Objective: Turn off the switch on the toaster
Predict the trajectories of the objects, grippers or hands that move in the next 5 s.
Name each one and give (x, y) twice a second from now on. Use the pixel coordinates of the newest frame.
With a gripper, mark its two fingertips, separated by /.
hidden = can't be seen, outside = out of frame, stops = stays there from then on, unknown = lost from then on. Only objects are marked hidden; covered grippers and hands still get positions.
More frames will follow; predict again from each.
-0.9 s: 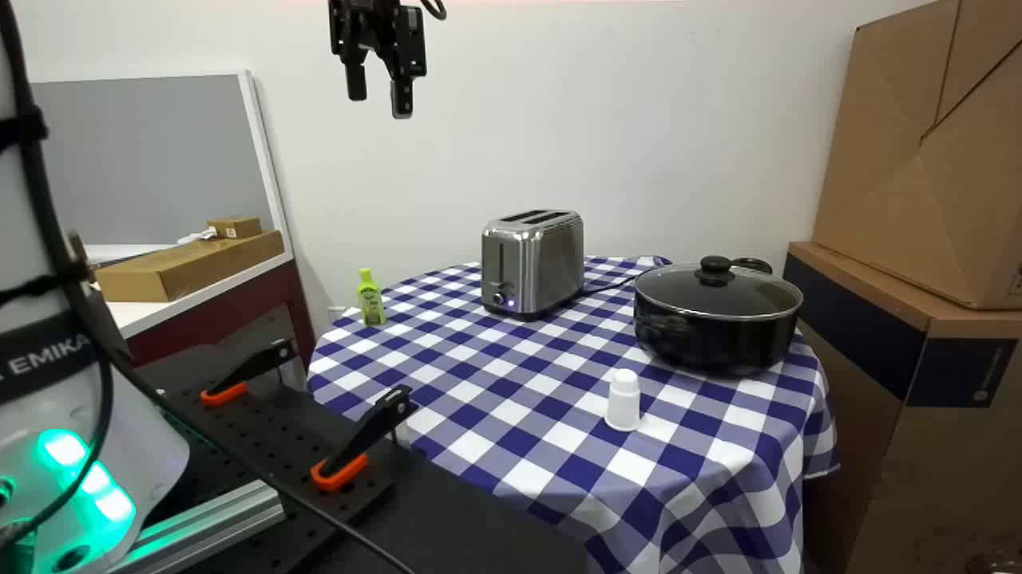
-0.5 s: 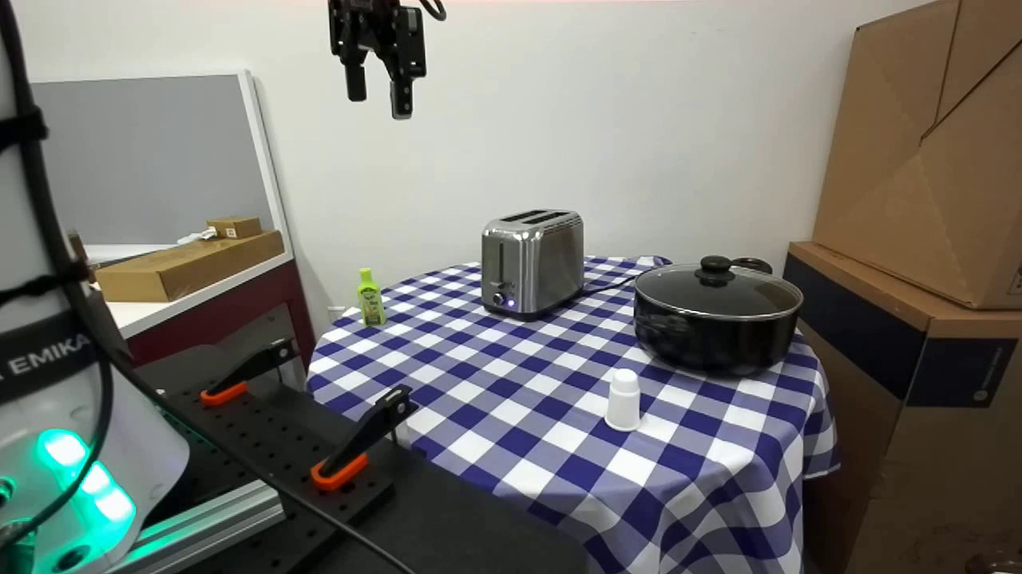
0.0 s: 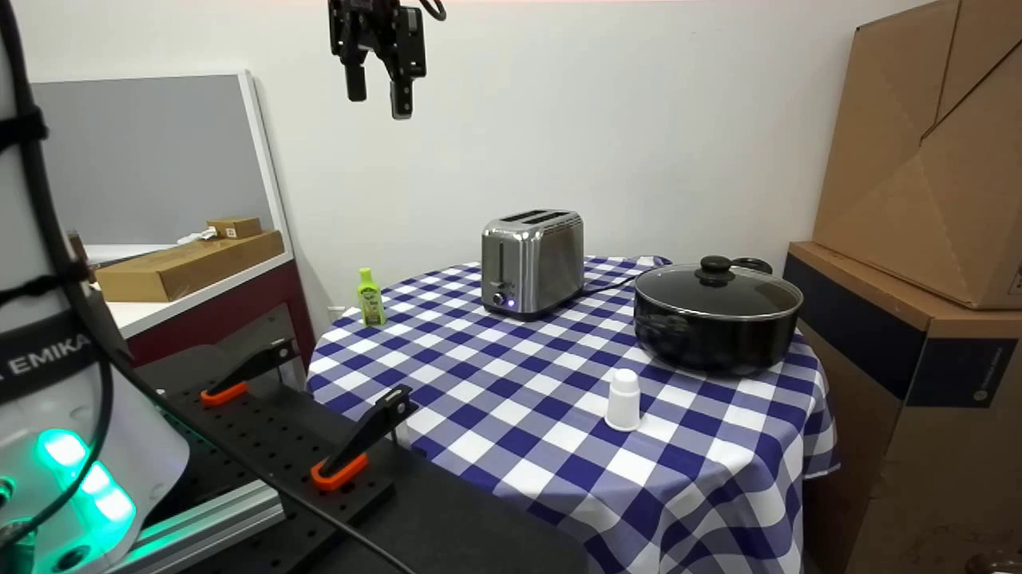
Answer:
gripper: (405, 120)/(363, 105) (405, 120)/(363, 105) (417, 113)/(376, 99) (449, 132)/(428, 125) (451, 182)/(451, 182) (468, 198)/(468, 198) (511, 213)/(510, 213) (527, 254)/(527, 254) (505, 282)/(505, 282) (502, 300)/(502, 300) (507, 307)/(507, 307)

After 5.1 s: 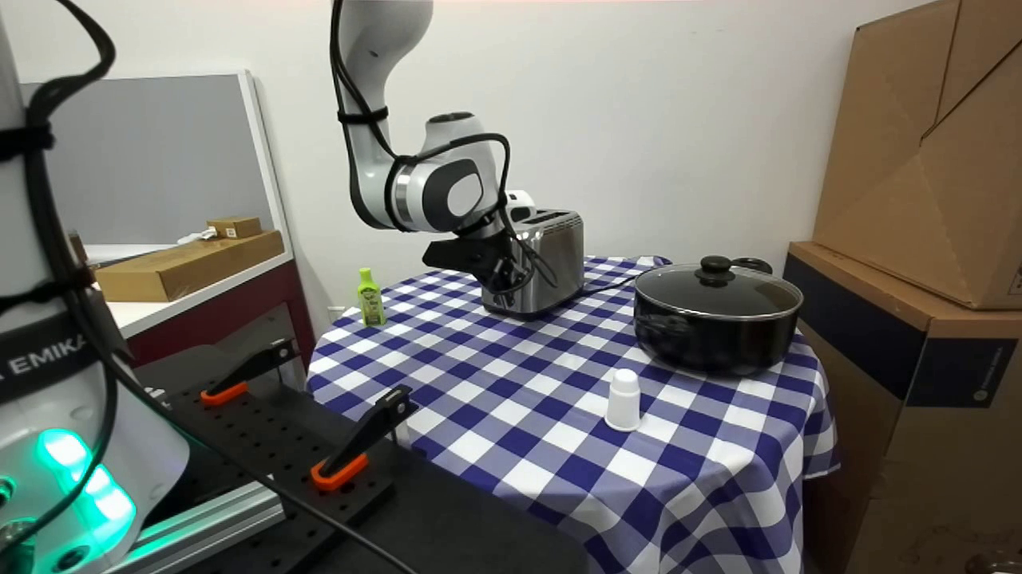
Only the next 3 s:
gripper: (509, 305)/(508, 305) (509, 306)/(509, 306) (508, 304)/(507, 304) (492, 325)/(492, 325) (512, 282)/(511, 282) (480, 208)/(478, 208) (480, 121)/(444, 113)

